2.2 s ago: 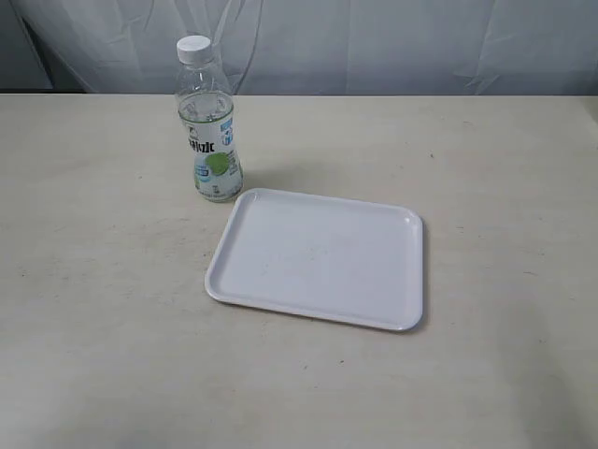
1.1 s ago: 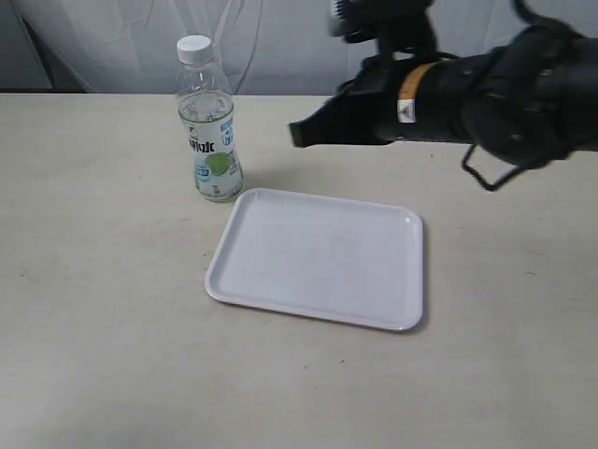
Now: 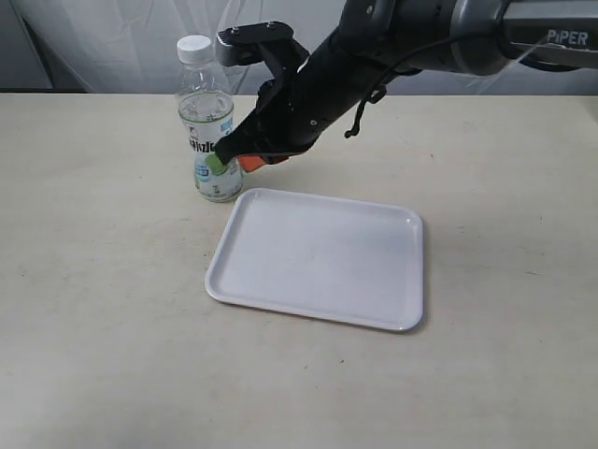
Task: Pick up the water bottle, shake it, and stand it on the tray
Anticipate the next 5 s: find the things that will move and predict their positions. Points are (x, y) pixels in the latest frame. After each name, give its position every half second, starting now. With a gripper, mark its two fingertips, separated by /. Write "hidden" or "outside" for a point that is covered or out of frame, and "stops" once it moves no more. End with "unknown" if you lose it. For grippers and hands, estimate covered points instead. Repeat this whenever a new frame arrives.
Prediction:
clear water bottle with white cap: (208, 123) (208, 123) (208, 123) (208, 123) (203, 133) (193, 150) (184, 167) (180, 157) (163, 147) (209, 99) (209, 98)
robot's right gripper: (242, 164)/(242, 164) (226, 151)/(233, 149) (191, 138)/(260, 114) (182, 118)/(249, 85) (156, 132)/(220, 95) (163, 134)/(208, 108) (122, 154)/(175, 133) (135, 148)/(192, 117) (118, 151)/(183, 116) (163, 115)/(227, 77) (166, 119)/(227, 77)

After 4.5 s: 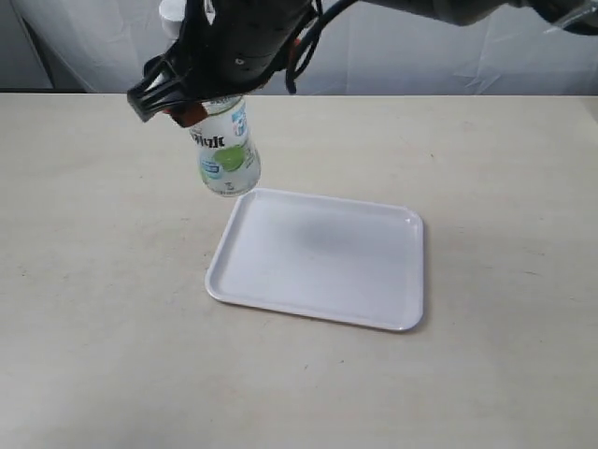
clear water bottle with white cap: (209, 99) (209, 98) (244, 92) (253, 88) (259, 106) (303, 142) (308, 86) (327, 68) (361, 84) (376, 88) (370, 140)
robot's right gripper: (163, 115)/(227, 77) (166, 119)/(227, 77) (166, 109)/(234, 73) (204, 101)/(266, 63) (230, 140)/(289, 101) (266, 127)/(328, 88) (283, 97)/(348, 54) (269, 119)/(333, 75) (316, 65)/(387, 36) (352, 70)/(414, 65) (356, 139)/(412, 124)

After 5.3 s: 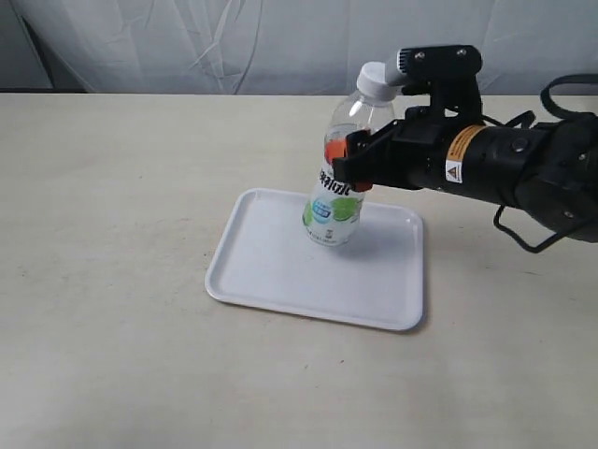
clear water bottle with white cap: (352, 155) (326, 185) (321, 187) stops
robot's right gripper: (329, 150)/(382, 138) (302, 188)/(351, 164) (300, 197)/(361, 168) (288, 210)/(351, 175) (402, 198)/(409, 195) (517, 240)/(519, 239) (575, 165)/(576, 165) outside outside stops

